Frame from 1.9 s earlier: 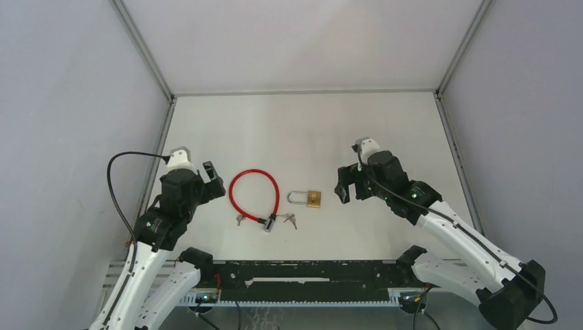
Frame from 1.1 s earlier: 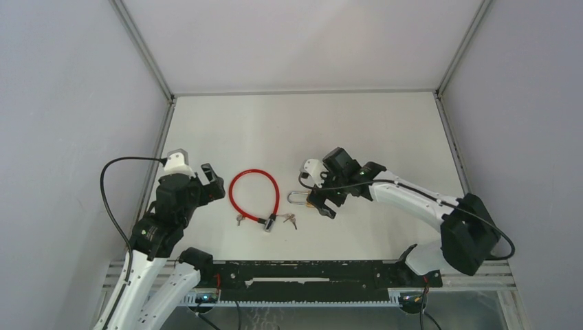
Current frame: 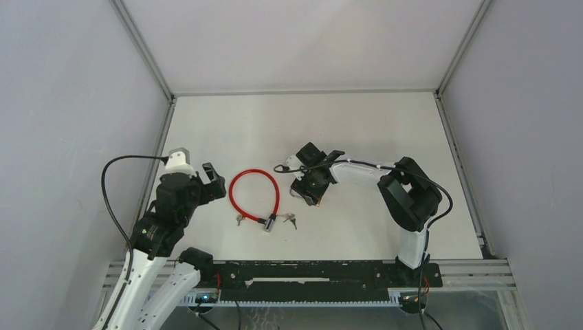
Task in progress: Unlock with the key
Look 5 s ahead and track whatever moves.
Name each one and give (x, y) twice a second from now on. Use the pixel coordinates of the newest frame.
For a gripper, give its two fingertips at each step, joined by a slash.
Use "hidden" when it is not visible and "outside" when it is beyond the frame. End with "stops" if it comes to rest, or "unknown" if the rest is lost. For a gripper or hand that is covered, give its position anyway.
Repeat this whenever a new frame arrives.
brass padlock: (305, 197) (326, 189) stops
robot's right gripper: (310, 202)/(317, 191) (323, 196)/(336, 190) (321, 196)/(336, 197) (318, 200)/(342, 201) (299, 209)/(319, 200) (290, 214)/(305, 211) (291, 214)/(302, 216) (291, 216)/(298, 218) (292, 214)/(297, 216) stops

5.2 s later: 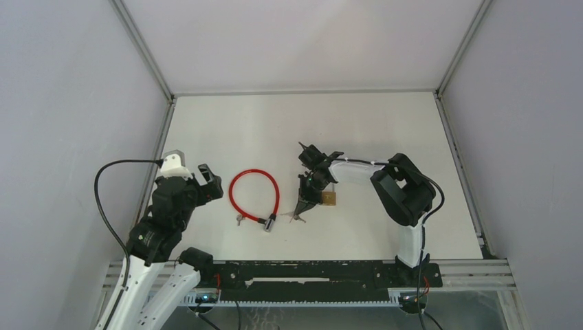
bunch of silver keys: (295, 217) (303, 210) (300, 196) (295, 163) (289, 140) (281, 133) (278, 136) (280, 138) stops
robot's left gripper: (192, 185)/(219, 178) (192, 185)/(219, 178) (194, 185)/(220, 176) (241, 167)/(254, 162) (260, 151)/(261, 147) (260, 143)/(258, 141) (266, 139)/(266, 136) stops
robot's right gripper: (297, 212)/(297, 212) (307, 204)/(307, 204) (305, 193)/(305, 193) (299, 156)/(299, 156) (290, 138)/(290, 138) (286, 131)/(286, 131) (284, 134)/(284, 134) (284, 136)/(284, 136) (283, 139)/(283, 139) stops

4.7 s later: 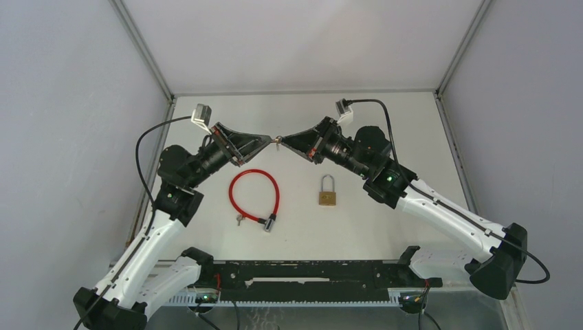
bunch of silver keys: (277, 141) (277, 140) (275, 147) (262, 180) (256, 204) (258, 200) (264, 197) (274, 198) (280, 198) (291, 195) (303, 193)
robot's left gripper: (271, 138)/(270, 137) (270, 138)/(270, 137) (270, 140)/(270, 140) (268, 146)/(268, 146) (247, 199)/(247, 199) (254, 193)/(254, 193) (260, 190)/(260, 190) (268, 191)/(268, 191) (273, 192)/(273, 192) (286, 190)/(286, 190) (297, 185)/(297, 185)
robot's right gripper: (281, 140)/(281, 140) (282, 139)/(282, 139) (281, 139)/(281, 139) (295, 144)/(306, 153) (308, 179)/(321, 180) (300, 185)/(315, 182) (312, 192)/(330, 188) (312, 203)/(327, 201) (305, 202)/(322, 203) (313, 200)/(323, 200) (312, 189)/(317, 186)

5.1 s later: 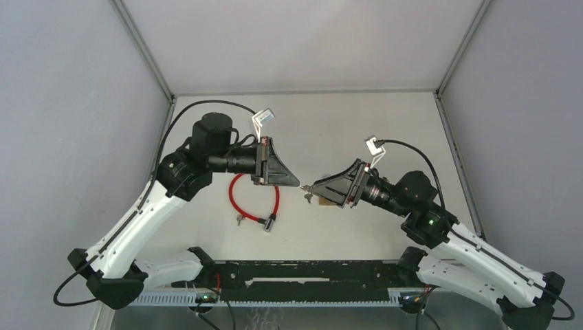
bunch of silver keys: (307, 192) (310, 191) (310, 193) (310, 193) (328, 198) (346, 203) (360, 208) (365, 212) (365, 217) stops
robot's left gripper: (299, 183)/(299, 183) (303, 180)/(303, 180) (303, 180)/(303, 180) (303, 180)/(303, 180) (292, 177)/(305, 180) (283, 173)/(298, 189) (306, 183)/(312, 205) (323, 183)/(327, 205) (327, 184)/(329, 207) (327, 190)/(330, 208) (328, 193)/(330, 204)
robot's right gripper: (311, 186)/(314, 183) (308, 187)/(308, 183) (307, 186)/(308, 185) (307, 186)/(307, 186) (322, 190)/(322, 190) (350, 198)/(350, 198) (362, 203)/(362, 203) (368, 207)/(368, 207) (367, 212)/(367, 212) (368, 214)/(368, 214) (371, 217)/(371, 217)

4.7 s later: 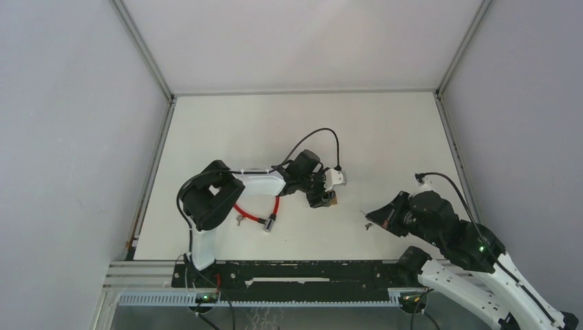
brass padlock: (328, 190) (318, 192) (306, 196) (301, 201) (307, 207) (310, 211) stops
bunch of silver keys: (367, 221) (367, 220) (365, 220) (367, 221) (371, 225) (372, 227) (370, 229) (368, 231) stops
robot's left gripper: (328, 192)/(330, 205) (323, 196)/(326, 206) (304, 201)/(313, 207) (299, 203)/(310, 205) (309, 211)/(326, 212) (294, 203)/(312, 219) (294, 207)/(299, 233) (307, 202)/(311, 226) (312, 200)/(316, 223) (316, 200)/(320, 220) (318, 200)/(320, 220)
robot's right gripper: (369, 215)/(369, 215) (371, 216)/(371, 216) (366, 214)/(366, 214) (367, 215)/(367, 215) (374, 222)/(374, 222) (375, 223)/(375, 223) (374, 223)/(374, 223) (370, 227)/(370, 227) stops

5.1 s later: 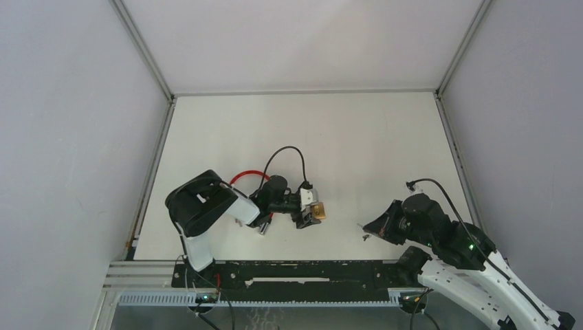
brass padlock: (310, 211) (309, 212) (300, 216) (296, 212) (296, 215) (299, 214) stops
bunch of silver keys: (364, 232) (366, 233) (364, 232) (354, 231) (342, 231) (331, 232) (330, 227) stops
robot's left gripper: (319, 201)/(321, 221) (320, 206)/(321, 220) (310, 213)/(311, 228) (308, 202)/(308, 219) (309, 212)/(304, 231) (316, 210)/(310, 230) stops
robot's right gripper: (367, 228)/(367, 228) (368, 229)/(368, 229) (367, 228)/(367, 228) (356, 226)/(356, 226) (342, 227)/(342, 227) (330, 226)/(330, 226) (327, 224)/(327, 224) (331, 221)/(331, 221) (329, 221)/(329, 221) stops

